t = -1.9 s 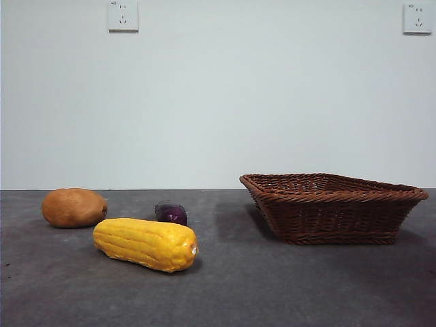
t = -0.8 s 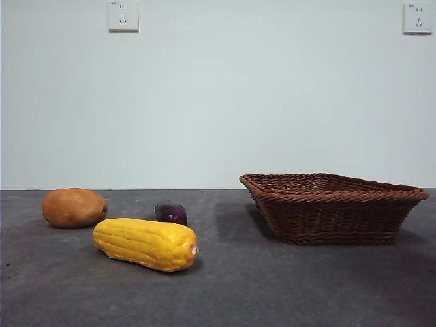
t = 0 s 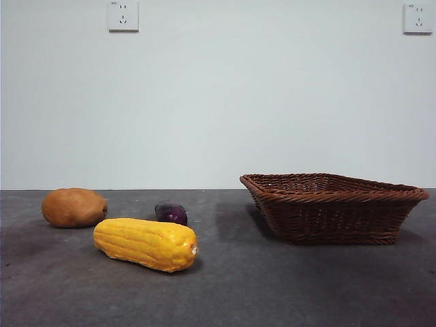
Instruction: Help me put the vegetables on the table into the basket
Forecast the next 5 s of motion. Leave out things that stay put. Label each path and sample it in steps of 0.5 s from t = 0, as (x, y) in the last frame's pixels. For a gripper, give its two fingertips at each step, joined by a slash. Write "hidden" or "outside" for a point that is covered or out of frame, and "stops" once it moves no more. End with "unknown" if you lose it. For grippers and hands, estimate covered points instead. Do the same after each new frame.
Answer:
yellow corn cob: (146, 245) (146, 245) (146, 245) (146, 245) (146, 245) (146, 245) (146, 245) (146, 245) (146, 245) (146, 245) (158, 224)
brown wicker basket: (334, 208) (334, 208) (334, 208) (334, 208) (334, 208) (334, 207) (338, 200) (342, 149) (345, 114) stops
left gripper: outside (41, 53)/(43, 47) (61, 80)/(63, 74) (99, 83)/(101, 78) (112, 80)/(115, 75) (107, 85)/(111, 81) (89, 109)/(95, 104) (93, 156)/(113, 134) (105, 241)/(146, 192) (108, 263)/(146, 222) (138, 237)/(152, 213)
right gripper: outside outside outside (394, 95)/(426, 124) (359, 126)/(416, 153) (347, 176)/(397, 190) (363, 172)/(383, 177) (376, 123)/(382, 123) (380, 88)/(386, 88) stops

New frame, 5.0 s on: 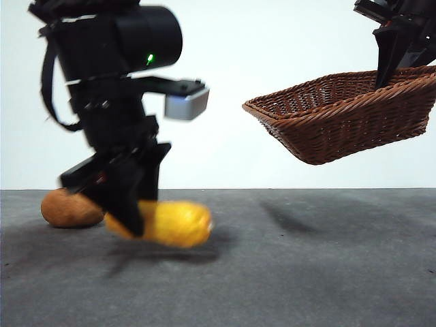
yellow corn cob: (159, 223) (232, 99) (257, 92) (264, 137) (273, 140) (271, 139) (270, 138) (268, 135) (267, 135) (271, 139) hidden
brown potato: (74, 208) (74, 208) (74, 208) (74, 208) (74, 208) (74, 208) (74, 208) (74, 208) (83, 201) (126, 148) (224, 64)
brown wicker basket: (345, 114) (349, 114) (337, 115) (331, 119) (337, 125) (333, 126) (332, 126) (328, 127) (327, 126) (330, 122) (316, 109)
left gripper: (139, 236)/(153, 213) (214, 115)/(240, 96) (234, 97)/(280, 67) (158, 127)/(221, 99) (80, 133)/(92, 124) (67, 167)/(67, 154) (69, 195)/(84, 174) (70, 213)/(83, 192) (81, 213)/(90, 204) (109, 148)/(153, 150) (201, 73)/(259, 49)
right gripper: (378, 90)/(384, 90) (382, 87)/(389, 87) (367, 88)/(373, 88) (358, 95)/(364, 94) (364, 100)/(369, 99) (361, 100)/(366, 99) (358, 100)/(364, 99) (355, 100)/(360, 99) (354, 100)/(360, 99) (359, 96)/(364, 95) (345, 83)/(352, 82)

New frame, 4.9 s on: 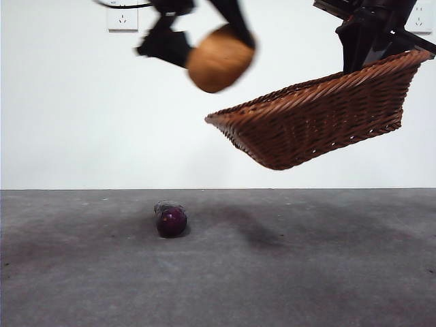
yellow corn cob: hidden hidden hidden (293, 134) (310, 135) (313, 136) (313, 136) (313, 136) hidden hidden hidden
brown potato: (220, 59) (241, 86) (263, 109) (307, 118) (338, 121) (342, 122) (342, 122) (339, 121) (298, 110) (275, 103) (292, 120)
purple eggplant: (170, 219) (170, 219) (170, 219) (170, 219) (170, 219) (170, 219) (165, 218) (178, 168) (253, 57) hidden hidden
brown wicker basket: (319, 109) (305, 107) (300, 108) (345, 115) (368, 120) (371, 121) (371, 121) (369, 120) (330, 110) (307, 105) (331, 121)
left gripper: (196, 70)/(253, 48) (219, 83)/(284, 55) (215, 93)/(281, 65) (142, 137)/(199, 125) (132, 206)/(191, 201) (143, 218)/(195, 213) (156, 212)/(182, 211) (167, 163)/(191, 161) (238, 60)/(269, 46) (214, 69)/(262, 31) (146, 11)/(198, 0)
right gripper: (348, 83)/(355, 82) (335, 82)/(342, 81) (330, 82)/(337, 82) (373, 88)/(379, 87) (401, 93)/(407, 92) (405, 94)/(411, 93) (405, 94)/(411, 93) (403, 93)/(408, 93) (360, 82)/(367, 82) (337, 79)/(344, 78) (360, 94)/(367, 94)

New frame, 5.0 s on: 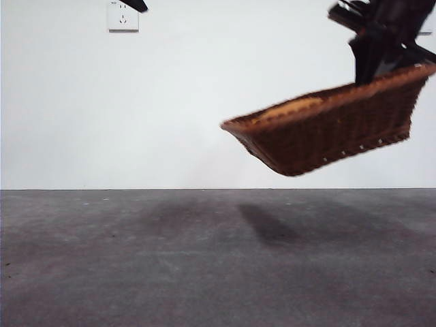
brown potato: (292, 118) (306, 164) (317, 200) stops
brown wicker basket: (330, 119) (336, 169) (341, 208) stops
right gripper: (360, 92)/(367, 91) (368, 147)/(374, 147) (370, 192)/(392, 194) (390, 76)/(430, 81) outside outside outside outside outside (427, 13)/(435, 17) (428, 13)/(435, 17)

